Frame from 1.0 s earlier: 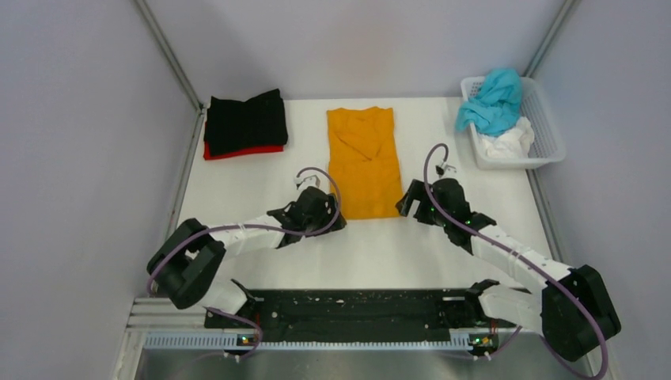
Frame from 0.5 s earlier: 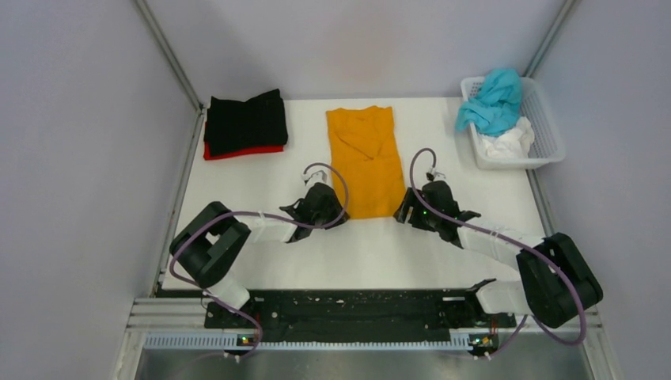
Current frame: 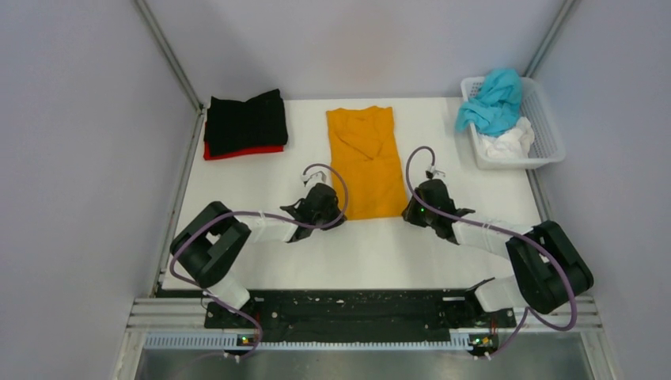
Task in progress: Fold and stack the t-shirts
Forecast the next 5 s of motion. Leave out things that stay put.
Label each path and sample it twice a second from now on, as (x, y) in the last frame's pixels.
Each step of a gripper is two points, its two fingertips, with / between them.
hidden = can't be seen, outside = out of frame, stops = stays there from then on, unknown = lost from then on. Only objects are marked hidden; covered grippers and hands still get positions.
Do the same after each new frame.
orange t-shirt: (366, 163) (364, 186) (362, 193) (362, 184) (362, 178) (360, 176) (360, 175) (361, 176) (365, 176) (333, 162) (315, 137)
robot's left gripper: (344, 218)/(344, 218) (338, 242)/(338, 242) (326, 227)/(326, 227) (324, 175)/(324, 175) (326, 151)/(326, 151) (314, 152)/(336, 144) (314, 164)/(336, 156) (327, 174)/(345, 169) (340, 174)/(340, 174) (306, 157)/(307, 157) (295, 119)/(296, 119)
robot's right gripper: (403, 213)/(407, 214) (403, 235)/(404, 235) (402, 222)/(402, 222) (404, 175)/(404, 175) (399, 151)/(399, 151) (388, 146)/(408, 154) (387, 153)/(412, 162) (394, 166)/(419, 172) (416, 160)/(445, 165) (425, 166)/(456, 171) (430, 166)/(461, 172)

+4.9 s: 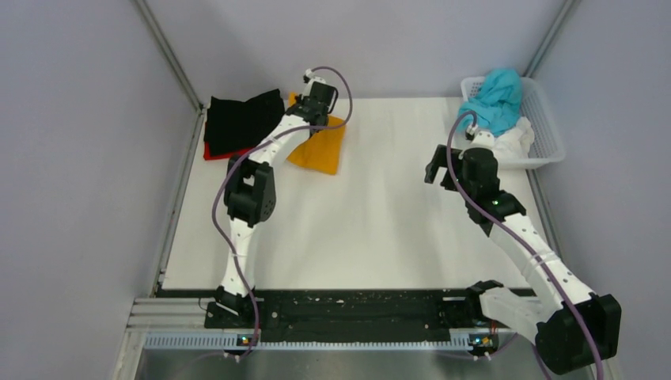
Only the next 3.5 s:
orange t-shirt: (317, 139) (300, 127) (284, 115) (268, 103) (261, 108) (254, 113) (251, 116) (248, 118)
robot's left gripper: (296, 123)/(296, 123) (278, 97)/(278, 98) (272, 87)/(272, 87) (252, 80)/(252, 80) (232, 101)/(233, 101) (222, 103)/(229, 103) (203, 100)/(231, 92) (273, 165)/(303, 160)
robot's right gripper: (428, 166)/(460, 172) (434, 164)/(466, 171) (435, 164)/(467, 171) (435, 164)/(467, 171) (438, 171)/(471, 178) (440, 176)/(473, 182) (441, 170)/(473, 179) (445, 182)/(477, 192)

